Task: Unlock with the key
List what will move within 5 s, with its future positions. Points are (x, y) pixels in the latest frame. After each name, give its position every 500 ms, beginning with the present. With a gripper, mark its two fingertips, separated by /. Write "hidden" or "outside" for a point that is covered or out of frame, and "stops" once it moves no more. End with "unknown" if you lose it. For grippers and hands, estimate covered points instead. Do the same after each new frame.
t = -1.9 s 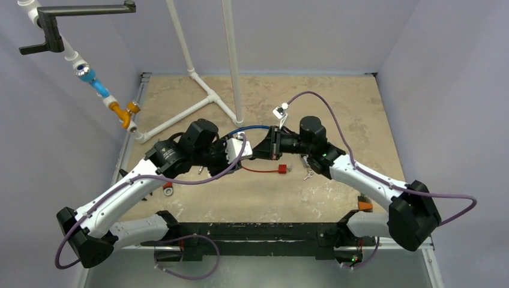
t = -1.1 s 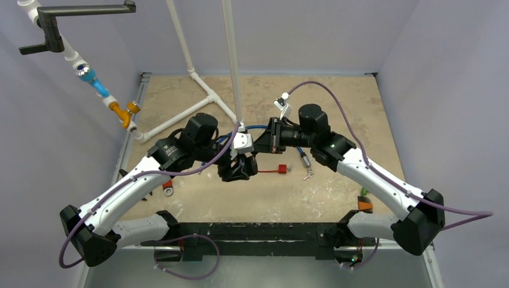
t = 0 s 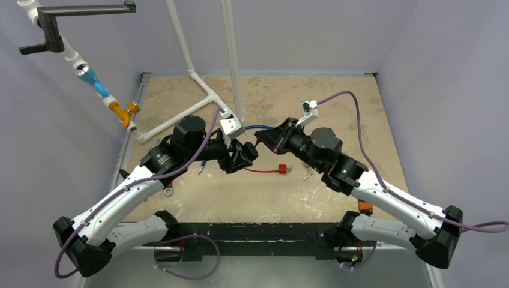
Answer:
black padlock: (247, 152) (243, 151) (238, 149) (233, 152) (228, 150) (225, 145) (224, 149) (224, 153) (225, 160) (227, 161) (228, 163)
small black-headed key: (258, 142) (251, 140) (244, 138) (239, 138) hidden (236, 142) (236, 140) (236, 138) (232, 147) hidden hidden
robot's left gripper: (246, 151)/(251, 162) (244, 150)/(248, 161) (241, 147)/(245, 158) (235, 150)/(239, 162) (230, 146)/(236, 158) (227, 140)/(234, 152) (227, 142)/(232, 156) (225, 151)/(231, 163) (227, 158)/(233, 169) (229, 159)/(235, 171) (230, 160)/(236, 172)
robot's right gripper: (256, 135)/(256, 135) (251, 133)/(251, 133) (244, 131)/(244, 131) (235, 138)/(235, 138) (236, 141)/(236, 141) (234, 144)/(234, 144) (228, 155)/(228, 155) (240, 137)/(240, 137) (236, 143)/(236, 143) (239, 154)/(239, 154) (240, 156)/(240, 156)

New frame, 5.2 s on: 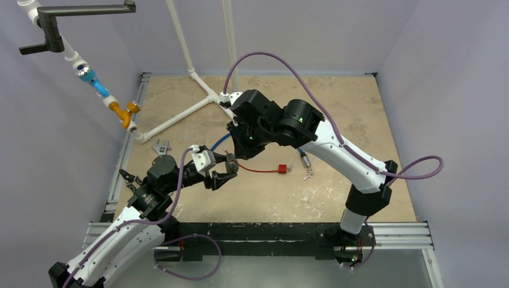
black padlock: (228, 164) (228, 165) (228, 167) (227, 169) stops
robot's left gripper: (231, 161)/(236, 173) (231, 161)/(236, 173) (231, 163)/(236, 175) (229, 165)/(234, 177) (229, 165)/(234, 177) (228, 167)/(233, 179) (229, 169)/(234, 181) stops
robot's right gripper: (238, 154)/(238, 154) (236, 156)/(236, 156) (236, 158)/(236, 158) (236, 161)/(236, 161) (235, 163)/(235, 163) (233, 166)/(233, 166) (234, 169)/(234, 169) stops

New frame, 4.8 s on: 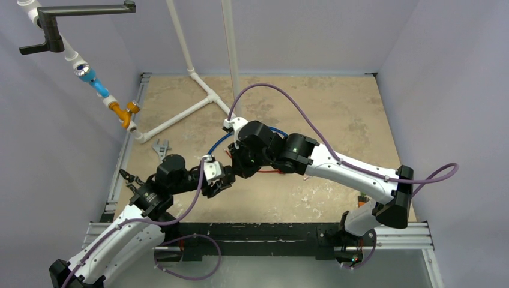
robot's left gripper: (228, 171)/(232, 183) (229, 162)/(234, 175) (230, 162)/(234, 176) (231, 162)/(234, 176) (231, 161)/(233, 175) (231, 161)/(233, 175) (232, 164)/(234, 179) (234, 170)/(236, 184) stops
robot's right gripper: (233, 173)/(233, 173) (236, 166)/(236, 166) stops

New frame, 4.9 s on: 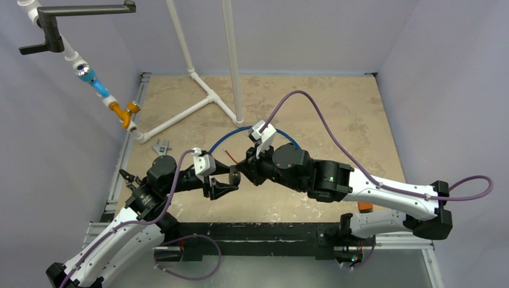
robot's left gripper: (235, 173)/(237, 186) (235, 173)/(238, 185) (235, 171)/(238, 184) (236, 172)/(238, 185) (236, 172)/(238, 185) (235, 172)/(238, 185) (230, 163)/(235, 175) (230, 166)/(235, 178) (231, 166)/(235, 178) stops

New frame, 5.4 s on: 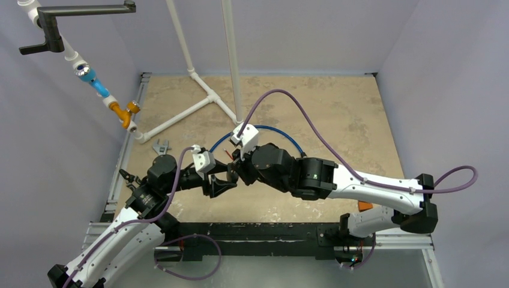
black padlock: (229, 173) (229, 174) (228, 175) (230, 175) (229, 172) (229, 170) (229, 170) (227, 171) (226, 170) (223, 166) (222, 164)
robot's left gripper: (233, 171)/(236, 183) (232, 174)/(236, 186) (233, 175)/(236, 187) (232, 174)/(236, 186) (232, 170)/(236, 181) (231, 168)/(236, 179) (232, 168)/(236, 179) (230, 169)/(234, 180) (229, 168)/(234, 179) (227, 160)/(232, 172) (227, 157)/(232, 170)
robot's right gripper: (232, 166)/(232, 166) (233, 169)/(233, 169) (229, 168)/(229, 168) (231, 165)/(231, 165) (231, 161)/(231, 161) (233, 160)/(233, 160) (232, 162)/(232, 162) (232, 164)/(232, 164) (230, 165)/(230, 165) (224, 173)/(234, 167) (230, 168)/(241, 161)

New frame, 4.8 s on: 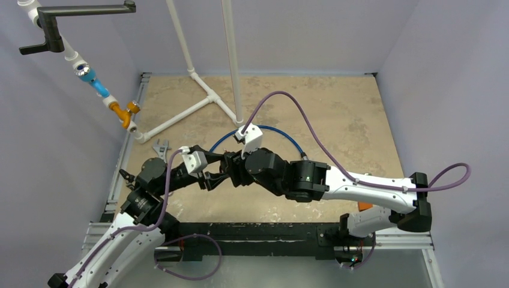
black padlock: (222, 165) (222, 161) (225, 165) (228, 179) (226, 190) (226, 200) (231, 202) stops
robot's left gripper: (227, 159)/(232, 171) (225, 153)/(231, 167) (225, 155)/(231, 168) (231, 178)/(233, 191) (233, 195)/(230, 207) (234, 191)/(228, 210) (240, 173)/(237, 199) (241, 168)/(240, 194) (245, 165)/(245, 188) (236, 150)/(242, 172) (229, 149)/(236, 171)
robot's right gripper: (227, 169)/(238, 163) (239, 172)/(252, 163) (247, 183)/(260, 175) (265, 197)/(278, 192) (265, 195)/(271, 193) (266, 192)/(267, 192) (263, 191)/(275, 187) (266, 188)/(266, 188) (261, 184)/(267, 182) (258, 187)/(267, 184) (257, 185)/(260, 185)

